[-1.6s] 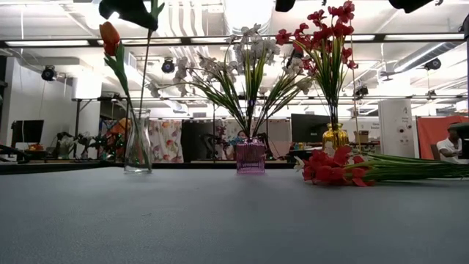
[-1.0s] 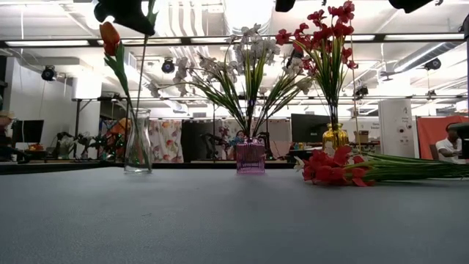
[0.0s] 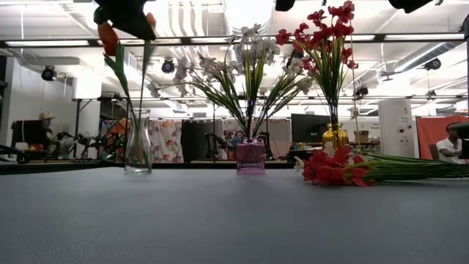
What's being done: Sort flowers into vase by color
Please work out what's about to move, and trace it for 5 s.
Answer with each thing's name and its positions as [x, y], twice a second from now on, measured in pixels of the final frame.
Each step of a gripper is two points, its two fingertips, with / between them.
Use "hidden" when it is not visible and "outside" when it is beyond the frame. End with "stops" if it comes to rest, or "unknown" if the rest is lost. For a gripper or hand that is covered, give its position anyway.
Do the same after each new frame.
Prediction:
orange tulip: [146, 65] [152, 73] [158, 81] stops
red flower bunch: [374, 169] [374, 169] [374, 169] [374, 169] [374, 169] [374, 169] [374, 169] [374, 169] [374, 171] [365, 162] [300, 48]
robot's left gripper: [150, 39]/[154, 39] [151, 25]/[158, 23] outside outside outside outside outside outside outside outside outside
robot's right gripper: outside outside outside outside outside [344, 64]/[335, 72] [432, 133]/[406, 129] [434, 185]/[417, 173] [428, 187]/[419, 181] [413, 173]/[412, 173] [306, 63]/[306, 63]

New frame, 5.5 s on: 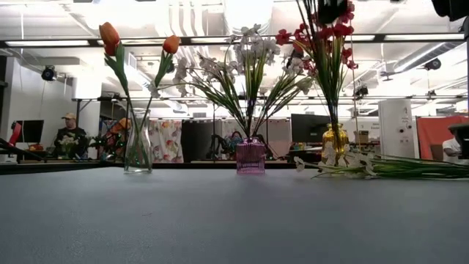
red flower bunch: [315, 18] [334, 16] [351, 14] [356, 10] [349, 18] [343, 25] [338, 33] [338, 41] [337, 44] [337, 46] [335, 49]
robot's right gripper: outside outside outside outside [344, 6]/[345, 6] [341, 16]/[342, 16] [338, 27]/[338, 27] [337, 39]/[338, 39] [337, 40]/[338, 41] [337, 42]/[337, 43] [336, 47]/[339, 48]

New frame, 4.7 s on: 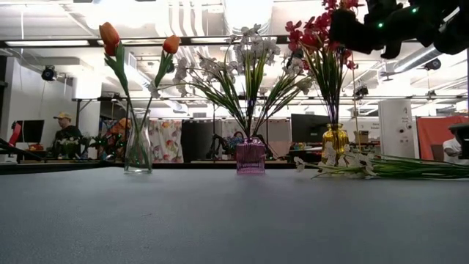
red flower bunch: [336, 46] [335, 51] [333, 56] [335, 56] [339, 56] [342, 54] [346, 53] stops
robot's right gripper: [336, 43]/[337, 43] [335, 47]/[340, 48] [333, 50]/[340, 52] [332, 50]/[344, 52] [334, 48]/[349, 51] [334, 46]/[354, 50] [336, 44]/[359, 49] [336, 43]/[359, 49] [341, 45]/[364, 51] [346, 27]/[369, 35] [353, 12]/[372, 28]

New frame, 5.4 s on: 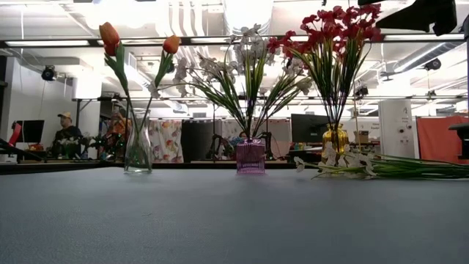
white flower bunch: [385, 166] [385, 166] [385, 166] [385, 166] [385, 166] [385, 166] [385, 166] [385, 166] [384, 166] [377, 166] [381, 154]
robot's left gripper: outside outside outside outside outside [93, 10]/[83, 1] [93, 19]/[83, 10] [94, 24]/[84, 16] [98, 21]/[90, 13] stops
robot's right gripper: [358, 3]/[375, 24] outside/[379, 22] outside/[384, 21] outside/[369, 29] [321, 55]/[332, 78] [411, 114]/[418, 111] [446, 147]/[449, 133] [440, 160]/[441, 146] [444, 179]/[445, 165] [436, 182]/[438, 179] [436, 167]/[436, 167]

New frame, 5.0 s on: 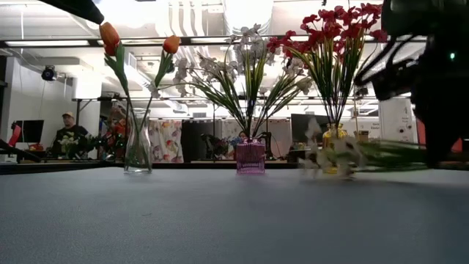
white flower bunch: [381, 154] [356, 19] [311, 3] [273, 6] [225, 4] [216, 6] [215, 6] [214, 5] [207, 5] [201, 5] [197, 6]
robot's left gripper: [100, 20]/[92, 12] [103, 16]/[96, 7] outside outside outside outside outside outside outside outside outside
robot's right gripper: [436, 167]/[436, 167] [319, 9]/[319, 10] outside outside outside outside outside outside outside outside outside

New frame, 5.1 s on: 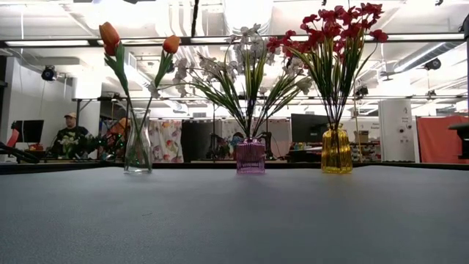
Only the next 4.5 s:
white flower bunch: [196, 6] [231, 10] [247, 22] [248, 33] [247, 40] [247, 46] [246, 55] [246, 62] [246, 65] [246, 66]
robot's left gripper: outside outside [191, 14]/[193, 6] [168, 0]/outside [157, 3]/outside stops
robot's right gripper: outside outside [236, 41]/[236, 41] [246, 64]/[246, 64] [244, 77]/[244, 77] [240, 82]/[240, 82] [239, 86]/[239, 86] [238, 95]/[239, 95] [241, 99]/[241, 99] [242, 102]/[243, 102]

